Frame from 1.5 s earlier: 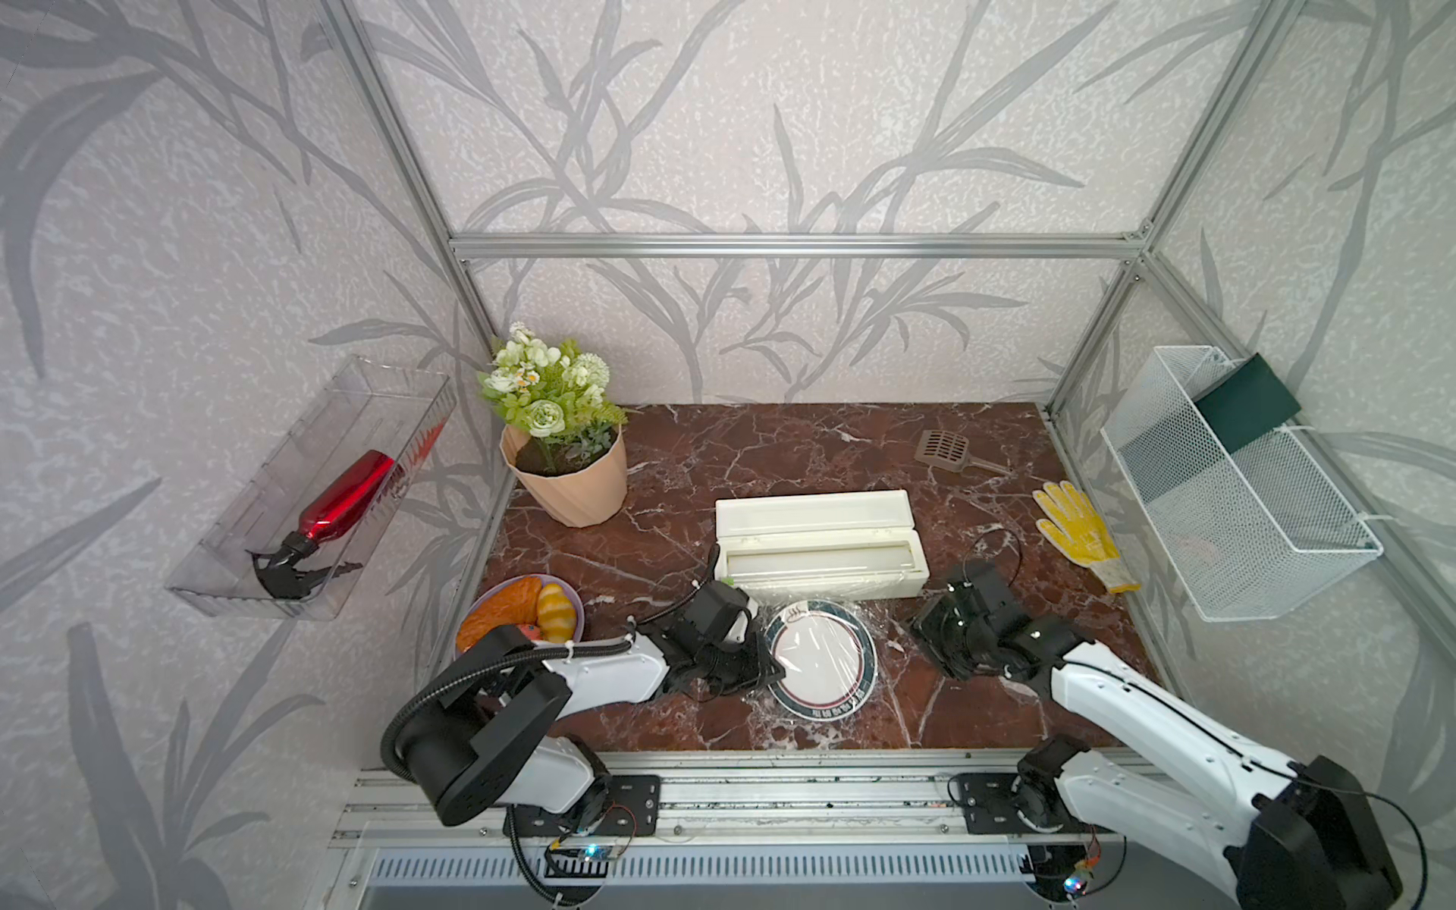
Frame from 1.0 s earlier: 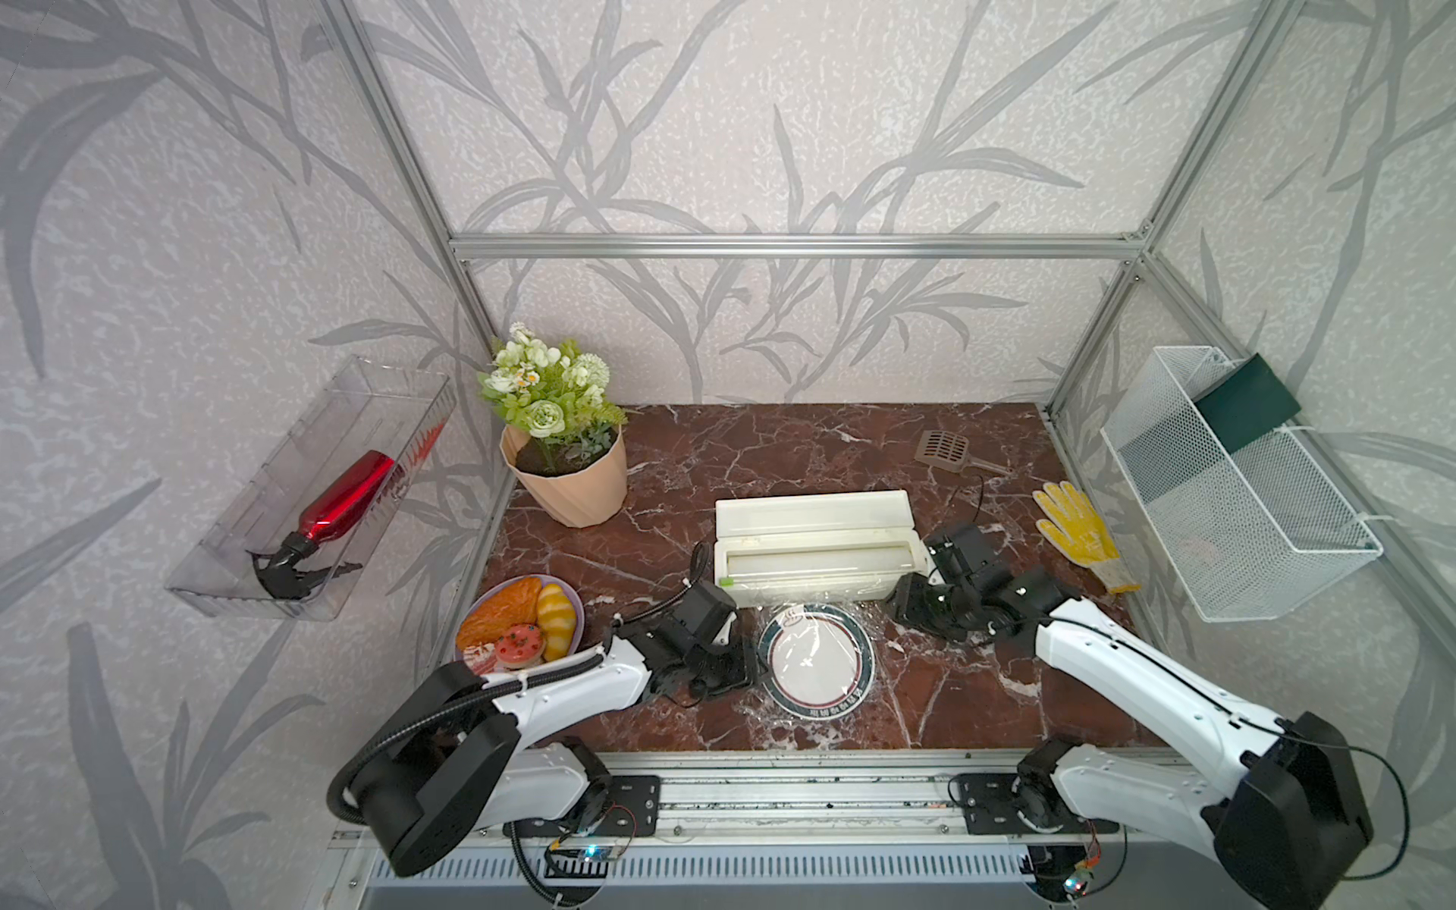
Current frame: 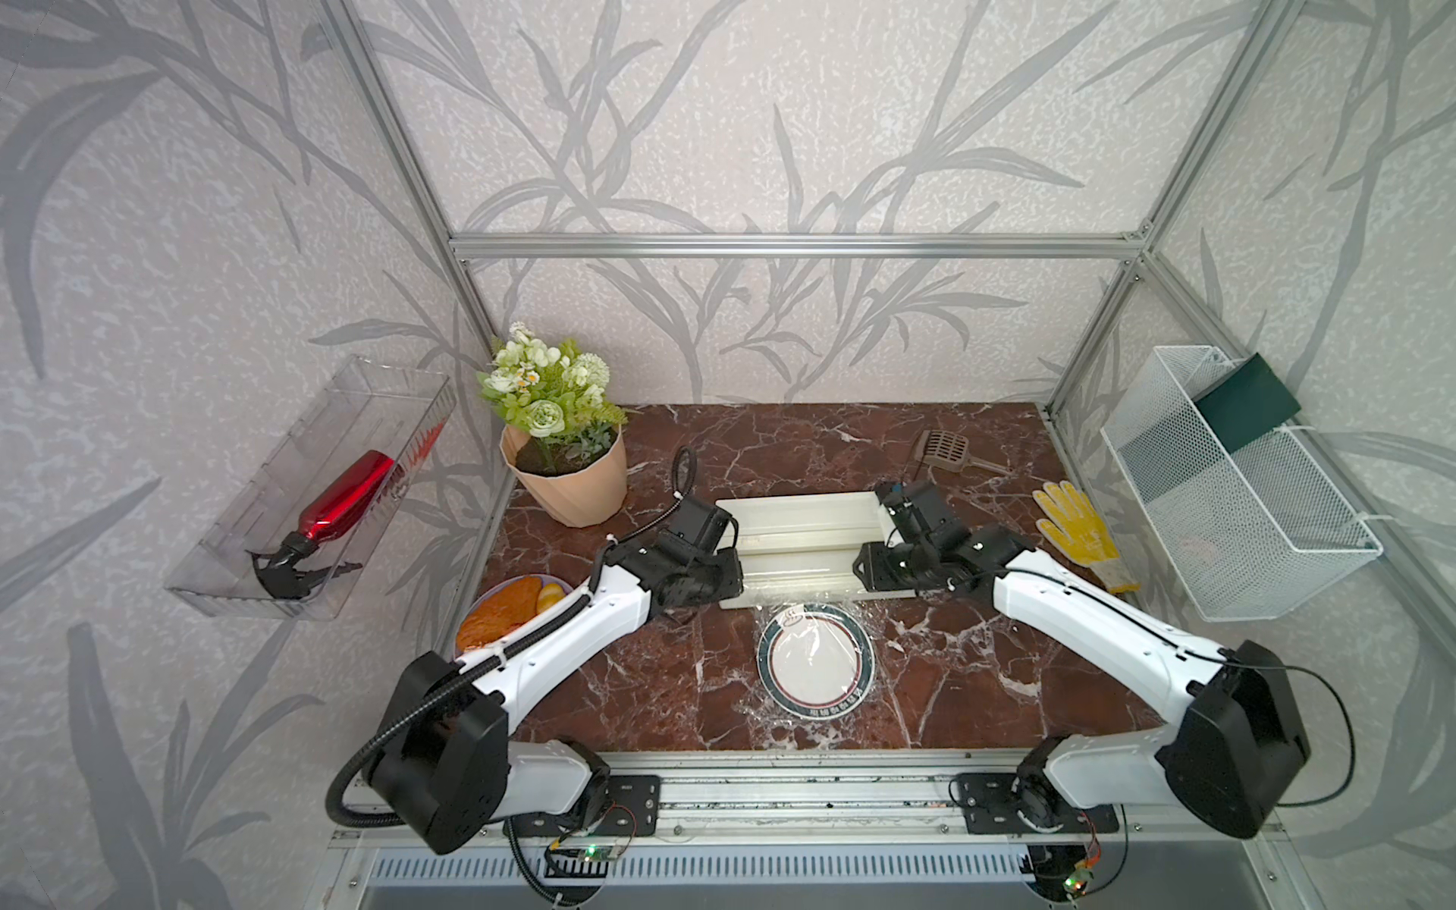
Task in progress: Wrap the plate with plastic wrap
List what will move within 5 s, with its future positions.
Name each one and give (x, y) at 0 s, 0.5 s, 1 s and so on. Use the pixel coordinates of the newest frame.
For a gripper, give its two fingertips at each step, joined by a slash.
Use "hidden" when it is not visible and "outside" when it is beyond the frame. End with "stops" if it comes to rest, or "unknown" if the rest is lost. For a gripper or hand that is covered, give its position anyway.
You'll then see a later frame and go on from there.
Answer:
robot's left gripper: (720, 581)/(738, 577) (691, 572)/(715, 564) (697, 574)/(720, 568) (706, 577)/(723, 572) (708, 578)/(721, 574) (699, 555)/(711, 551) (701, 556)/(711, 553) (705, 561)/(714, 559) stops
robot's right gripper: (854, 569)/(875, 568) (908, 548)/(934, 550) (906, 552)/(925, 557) (901, 552)/(914, 557) stops

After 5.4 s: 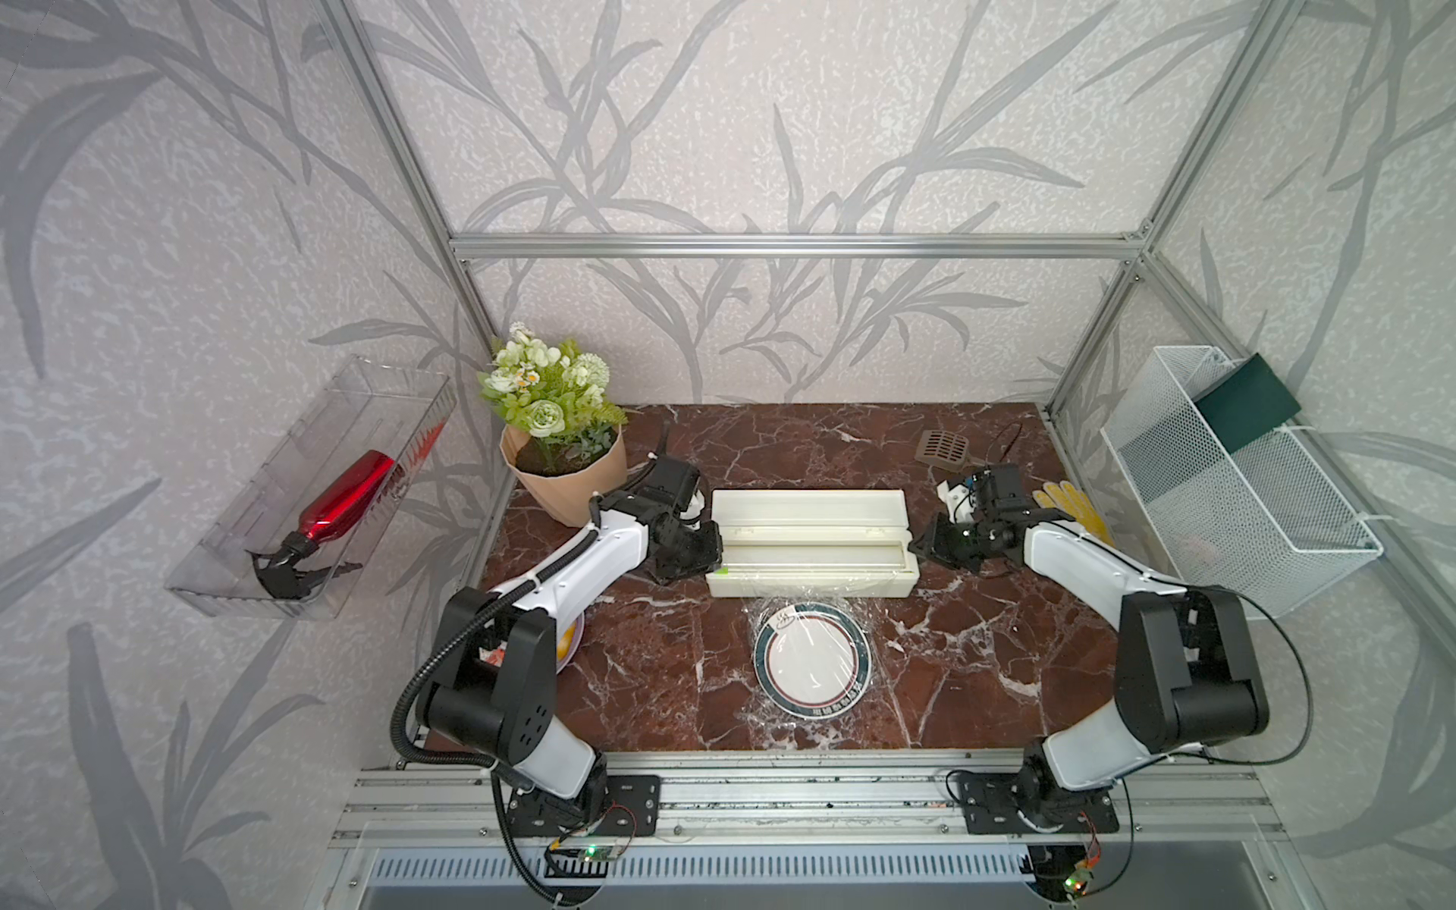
green slide cutter: (719, 569) (732, 571) (746, 571) (755, 573) (751, 580) (751, 580) (751, 580) (751, 580) (753, 580) (762, 579) (784, 577)
robot's left gripper: (715, 567)/(721, 566) (727, 567)/(732, 566) (742, 565)/(747, 564) (751, 566)/(757, 565) (756, 568)/(762, 567) (737, 566)/(749, 563) (746, 580)/(754, 578) (745, 582)/(752, 580) (746, 584)/(753, 582) (757, 583)/(763, 581) (779, 580)/(785, 579)

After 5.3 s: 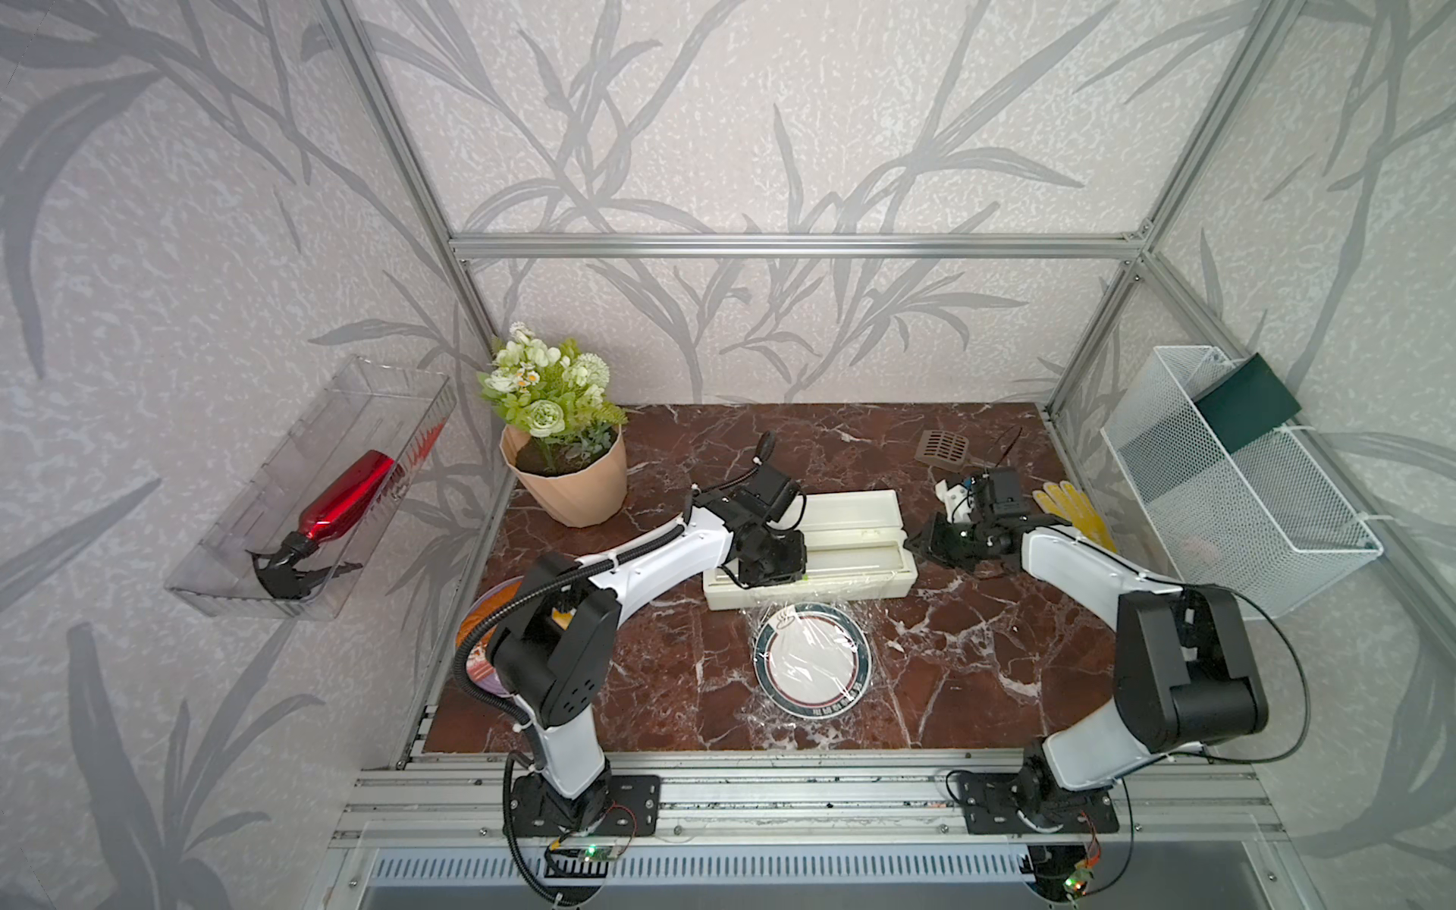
green slide cutter: (801, 576) (821, 573) (836, 573) (854, 572) (871, 571) (883, 569) (893, 568) stops
robot's left gripper: (795, 579)/(802, 577) (812, 578)/(818, 577) (828, 576)/(834, 575) (850, 575)/(855, 574) (860, 574)/(866, 573) (873, 573)/(879, 572) (885, 572)/(891, 572) (894, 570)/(901, 570) (897, 569)/(904, 569) (825, 495)/(841, 493) (717, 623)/(720, 623)
robot's right gripper: (903, 546)/(909, 549) (903, 546)/(909, 549) (903, 546)/(908, 549) (903, 545)/(908, 548) (902, 545)/(908, 548) (902, 544)/(907, 547) (897, 544)/(902, 547) (897, 544)/(902, 547) (897, 545)/(903, 548) (920, 544)/(933, 549) (904, 602)/(911, 603)

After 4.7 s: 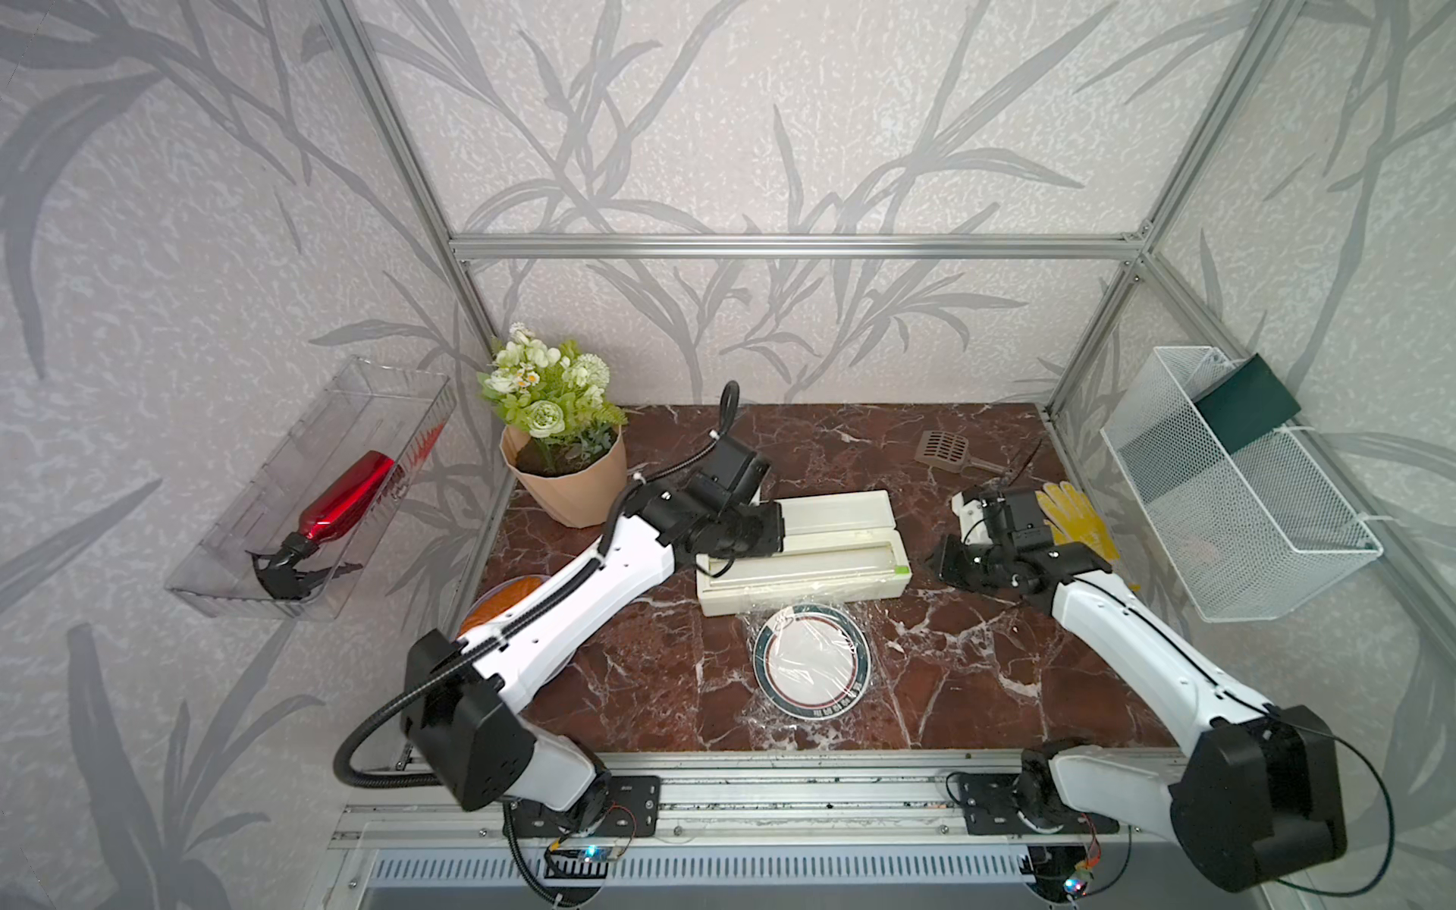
cream plastic wrap dispenser: (801, 553) (801, 551) (801, 519) (799, 505) stops
green slide cutter: (901, 569) (901, 566) hidden (889, 523) hidden hidden hidden hidden (889, 523) stops
robot's left gripper: (772, 537)/(779, 537) (717, 622)/(720, 621) (728, 564)/(730, 564) (716, 534)/(723, 533) (767, 604)/(774, 603) (768, 615)/(774, 614) (760, 617)/(764, 616) stops
robot's right gripper: (920, 563)/(928, 566) (897, 608)/(904, 609) (870, 564)/(876, 566) (878, 538)/(889, 541) (845, 598)/(856, 599) (813, 602)/(822, 602) (821, 601)/(829, 601) (823, 594)/(833, 594) (859, 641)/(875, 644) (856, 673)/(872, 680) (849, 670)/(852, 671)

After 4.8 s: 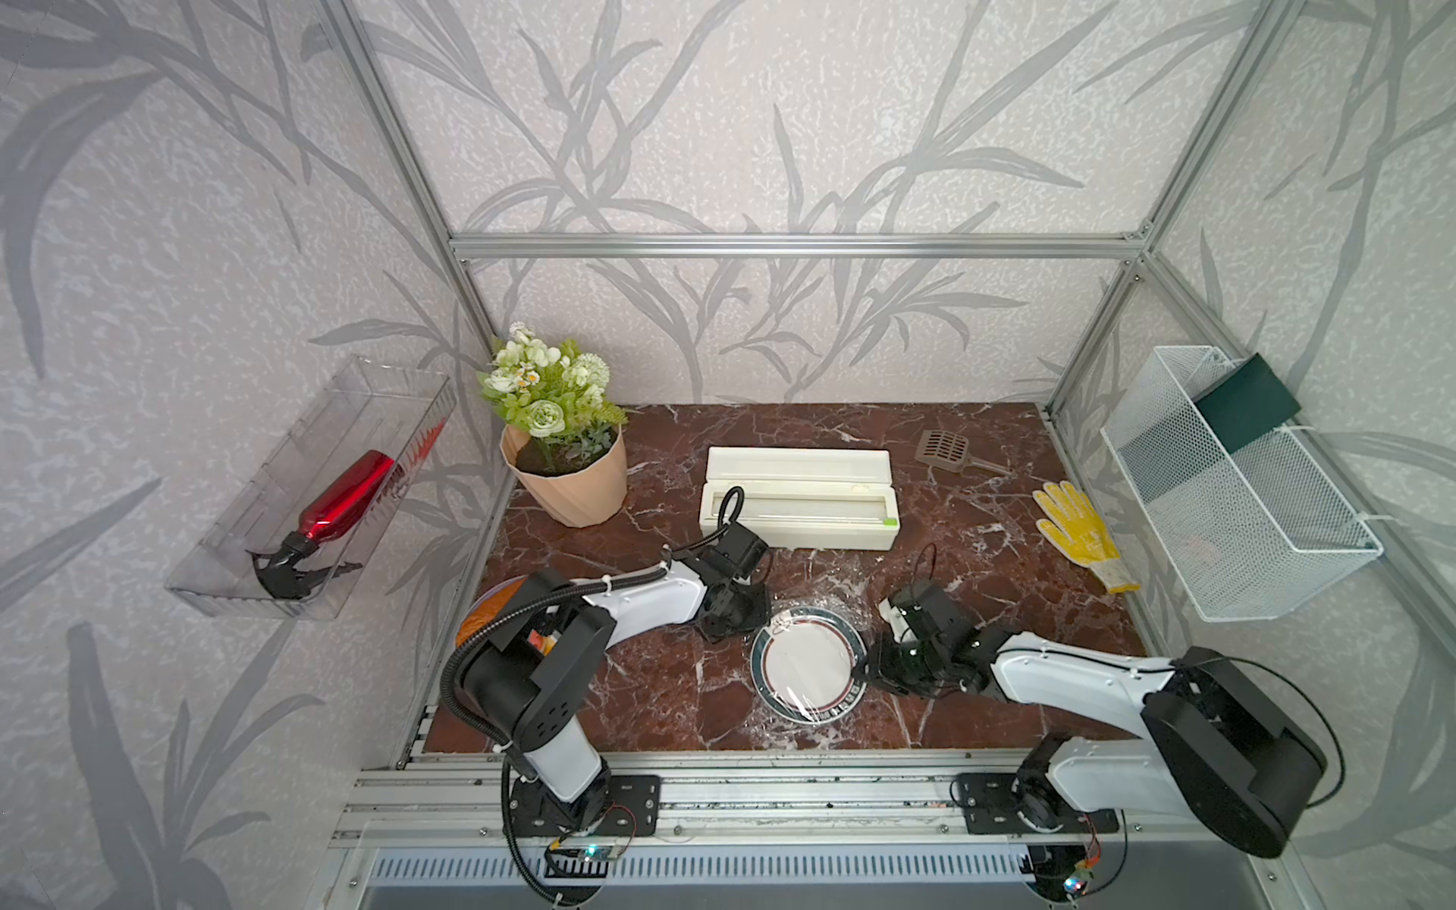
white plate with green rim: (808, 664) (809, 655) (808, 648) (808, 649) (815, 653) (820, 647) stops
robot's left gripper: (758, 628)/(763, 627) (756, 633)/(761, 632) (759, 607)/(766, 604) (761, 581)/(768, 578) (774, 599)/(780, 596) (777, 598)/(783, 594) (768, 610)/(774, 606) (713, 574)/(737, 567) (763, 605)/(779, 594) (784, 617)/(796, 606) (790, 619)/(795, 614)
robot's right gripper: (853, 675)/(858, 677) (857, 670)/(859, 672) (855, 652)/(856, 653) (861, 657)/(862, 658) (867, 654)/(869, 655) (871, 647)/(871, 648) (877, 634)/(877, 634) stops

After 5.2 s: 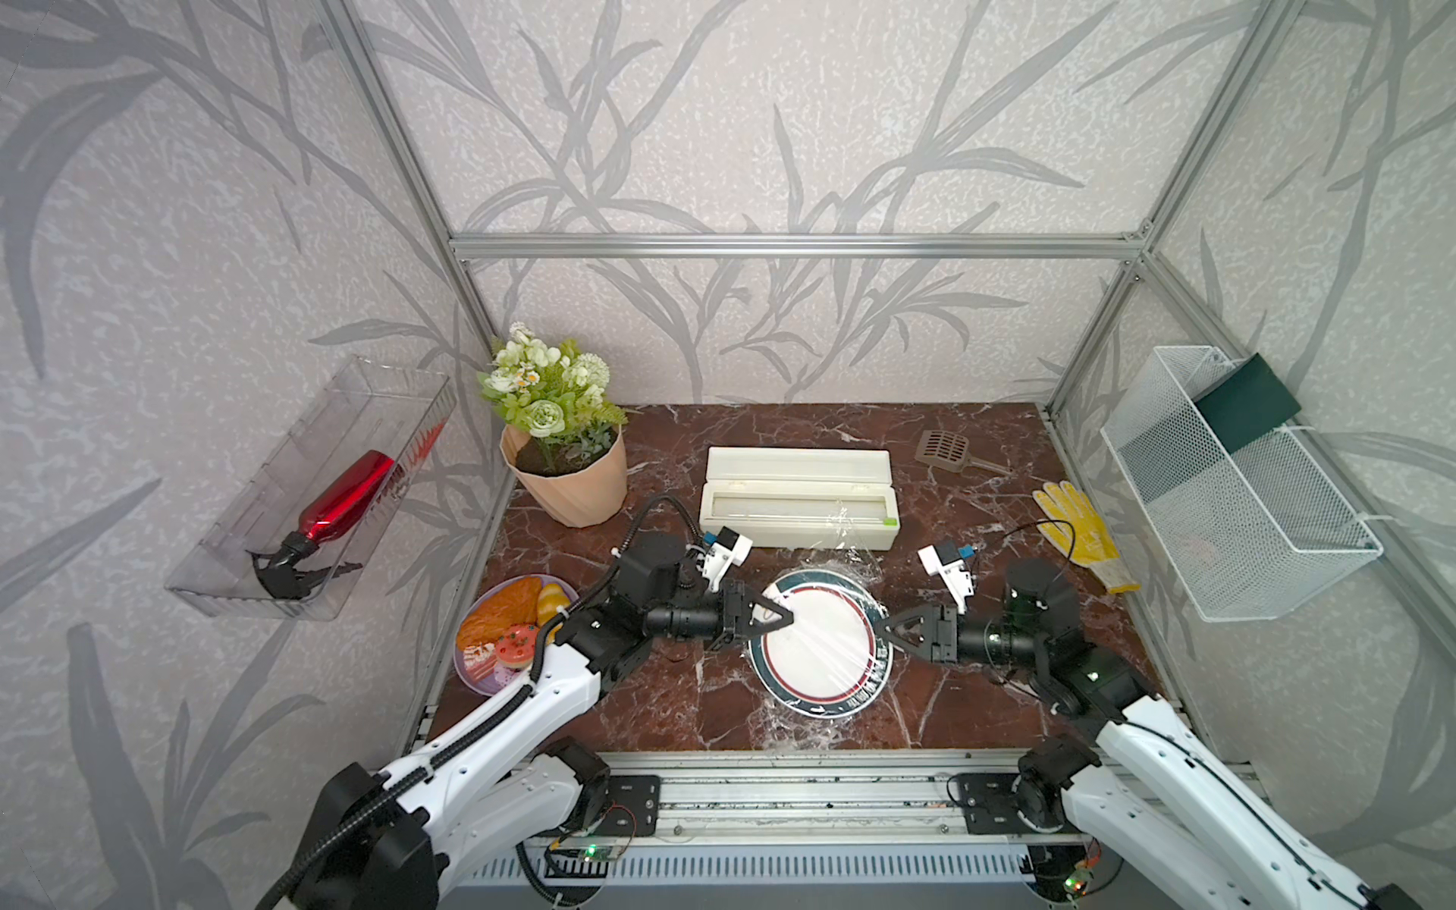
white plate with green rim: (819, 642) (812, 652) (810, 659) (812, 653) (814, 638) (817, 623) (819, 632) (819, 637) (814, 632) (814, 619) (809, 611)
robot's left gripper: (787, 622)/(791, 619) (779, 632)/(783, 630) (779, 639)/(782, 637) (778, 629)/(781, 628) (780, 613)/(783, 613) (781, 602)/(783, 599) (783, 607)/(784, 603) (782, 610)/(784, 606) (778, 598)/(780, 596) (784, 585)/(785, 582) (775, 577)/(776, 576)
robot's right gripper: (875, 627)/(879, 629) (887, 589)/(899, 590) (847, 553)/(857, 560) (841, 581)/(848, 585) (846, 617)/(847, 621) (890, 634)/(904, 618) (850, 638)/(868, 594) (842, 616)/(861, 573) (874, 610)/(875, 608) (845, 619)/(845, 617) (824, 625)/(824, 623)

